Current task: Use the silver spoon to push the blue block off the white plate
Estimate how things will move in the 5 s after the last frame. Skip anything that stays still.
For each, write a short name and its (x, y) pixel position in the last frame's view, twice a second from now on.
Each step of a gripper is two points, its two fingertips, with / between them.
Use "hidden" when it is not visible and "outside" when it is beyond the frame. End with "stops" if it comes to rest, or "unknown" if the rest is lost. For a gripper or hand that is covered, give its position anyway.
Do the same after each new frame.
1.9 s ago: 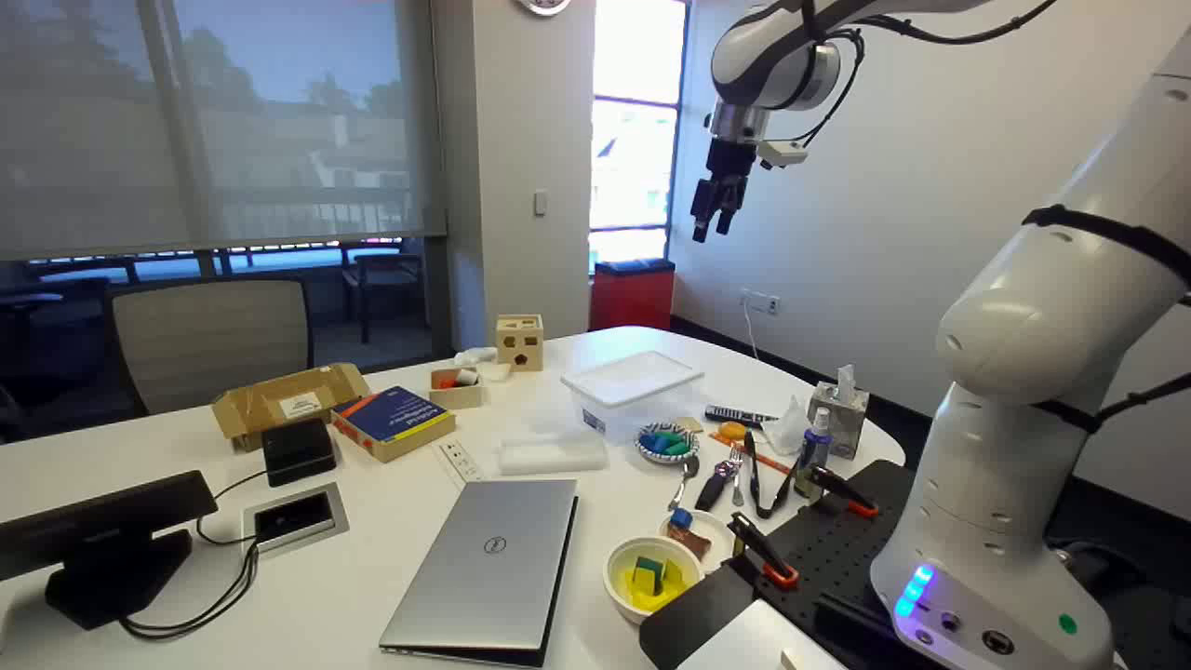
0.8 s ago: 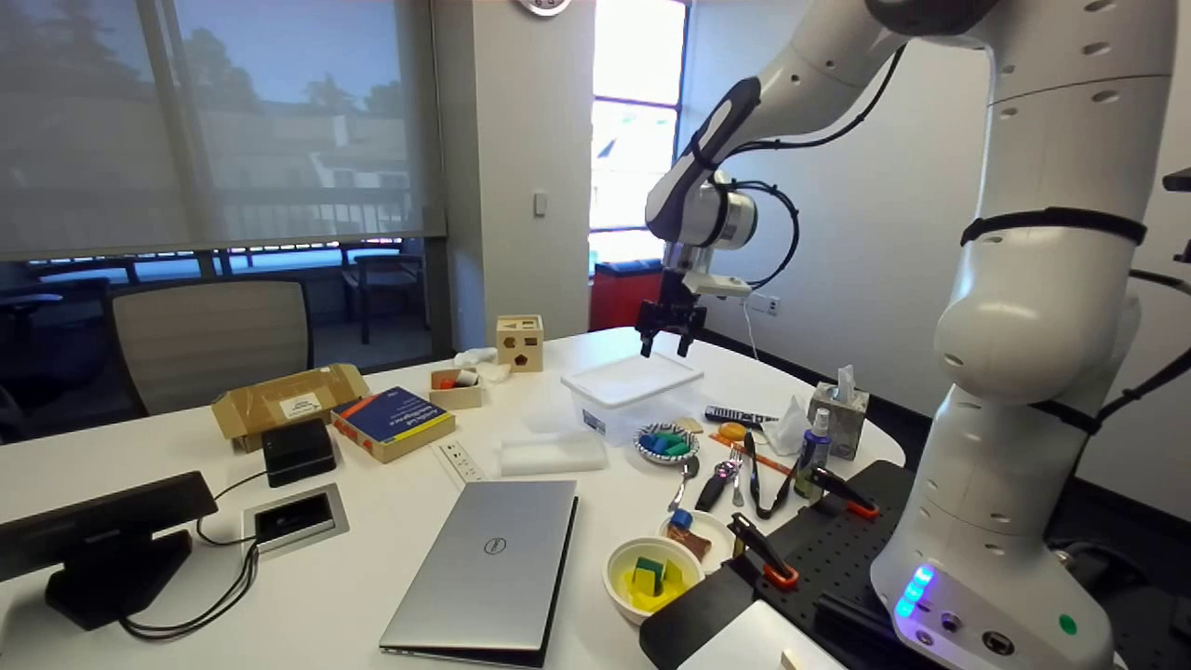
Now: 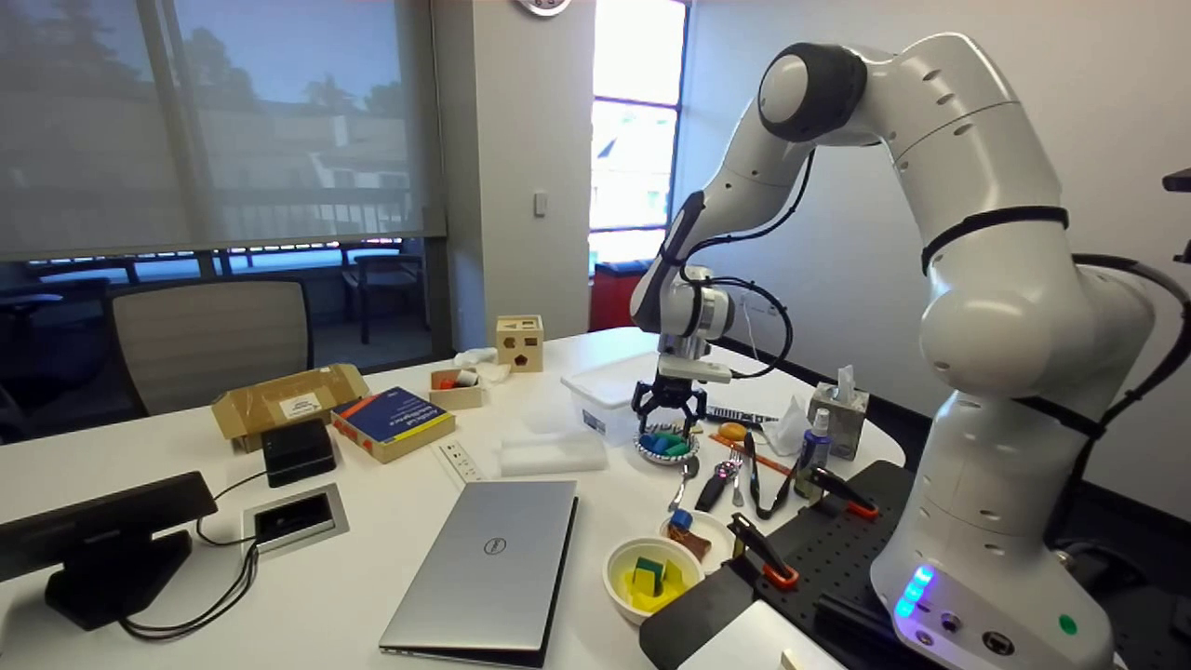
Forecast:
silver spoon: (683, 482) (683, 482) (683, 482) (683, 482) (681, 482) (668, 478) (670, 478) (665, 452) (659, 415) (649, 399) (645, 407)
blue cylindrical block: (661, 443) (661, 443) (661, 443) (661, 443) (660, 443) (652, 441) (640, 438) stops
green block: (676, 448) (676, 448) (676, 448) hidden hidden hidden (651, 443) stops
gripper: (684, 436)/(644, 432) (691, 472)/(650, 466) (688, 478)/(648, 469) (693, 491)/(653, 482) (689, 487)/(660, 480) (675, 482)/(670, 480) (674, 481)/(671, 481) (674, 475)/(671, 474) (673, 417)/(671, 416) (651, 399)/(649, 397) (639, 423)/(638, 421)

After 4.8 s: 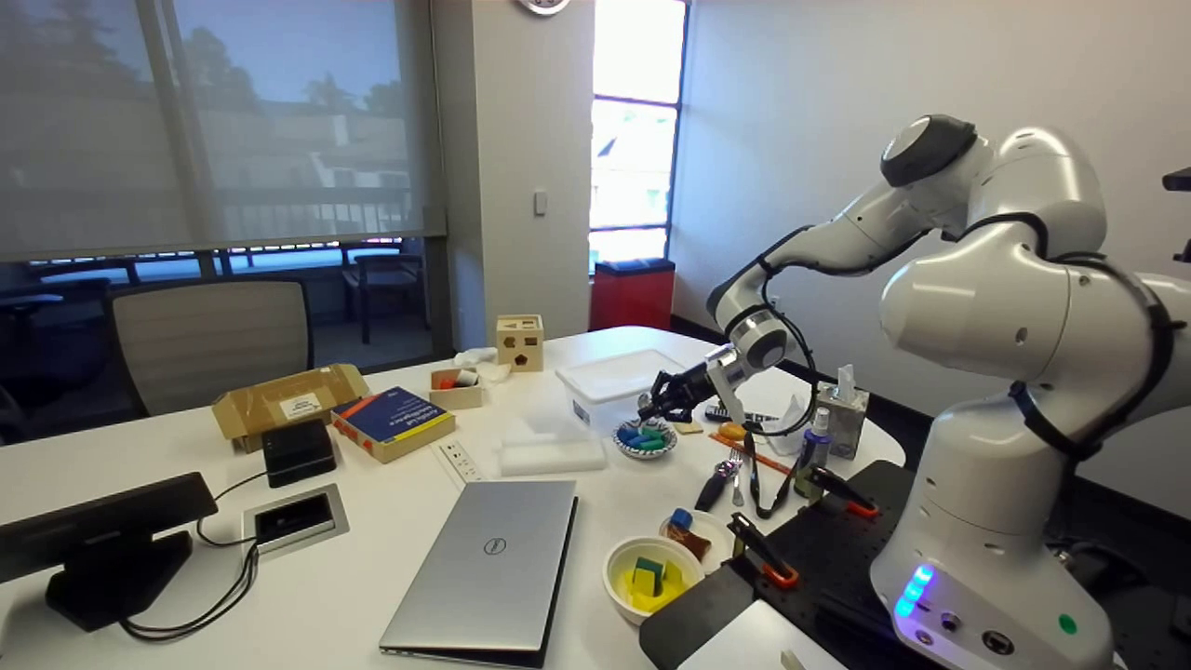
blue cylindrical block: (636, 437) (636, 437) (636, 437) (636, 437) (636, 437) (636, 437) (640, 437) (648, 437) (655, 437) (659, 436) (664, 431)
gripper: (643, 421)/(642, 418) (637, 407)/(637, 404) (632, 413)/(631, 410) (635, 421)/(635, 418) (641, 417)/(639, 414) (633, 422)/(632, 419) (631, 434)/(629, 431) (631, 443)/(630, 440) (640, 446)/(638, 444) stops

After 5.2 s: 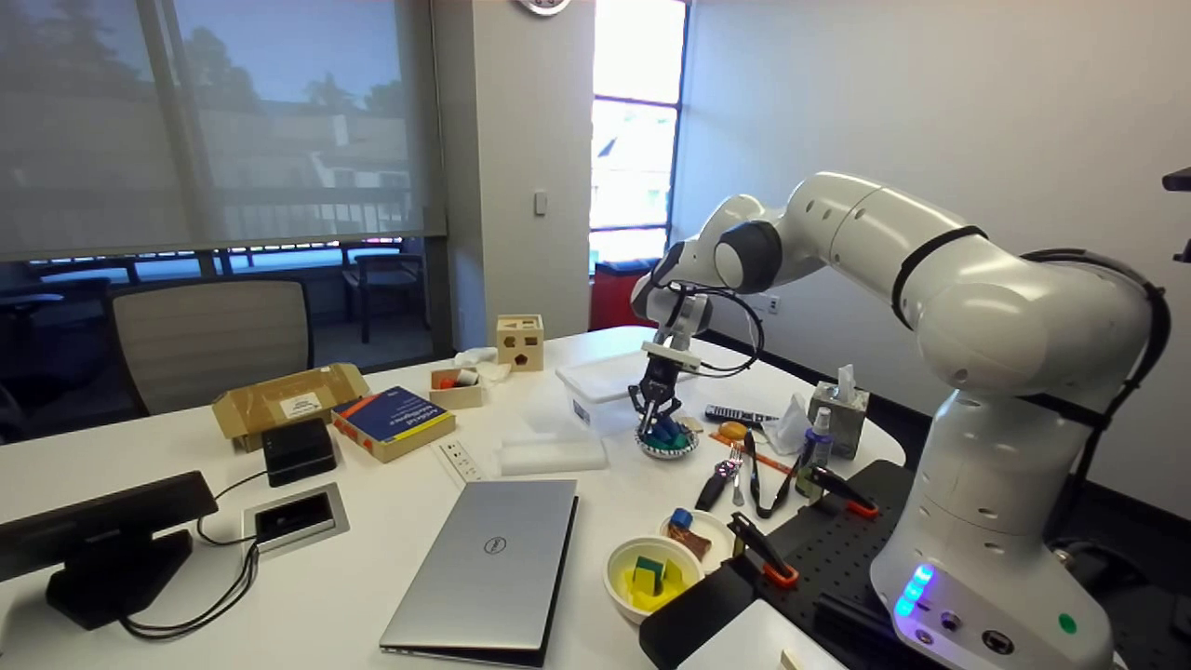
silver spoon: (648, 421) (643, 415) (653, 417) (663, 421) (664, 427) (665, 429) (669, 418) (670, 411) (670, 408) (664, 400) (661, 388)
gripper: (645, 434)/(642, 434) (637, 428)/(634, 427) (648, 432)/(646, 430) (655, 437)/(653, 435) (655, 447)/(653, 445) (662, 446)/(660, 443) (663, 435)/(660, 433) (663, 430)/(661, 428) (668, 427)/(665, 425) (660, 411)/(657, 409) (653, 399)/(650, 398)

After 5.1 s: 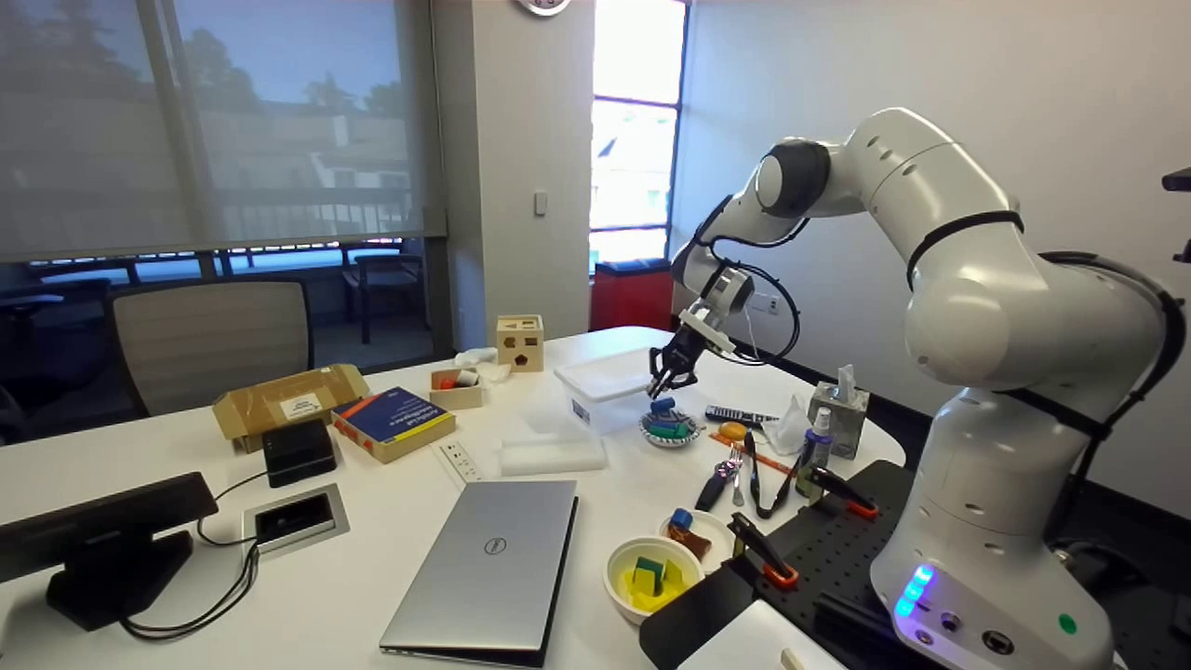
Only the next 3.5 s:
silver spoon: (661, 385) (669, 392) (676, 404) (676, 426) (677, 449) (687, 475) stops
gripper: (653, 399)/(651, 397) (665, 400)/(663, 397) (665, 417)/(663, 415) (652, 452)/(649, 450) (663, 473)/(660, 472) (693, 474)/(690, 473) (699, 459)/(675, 451) (703, 426)/(665, 412)

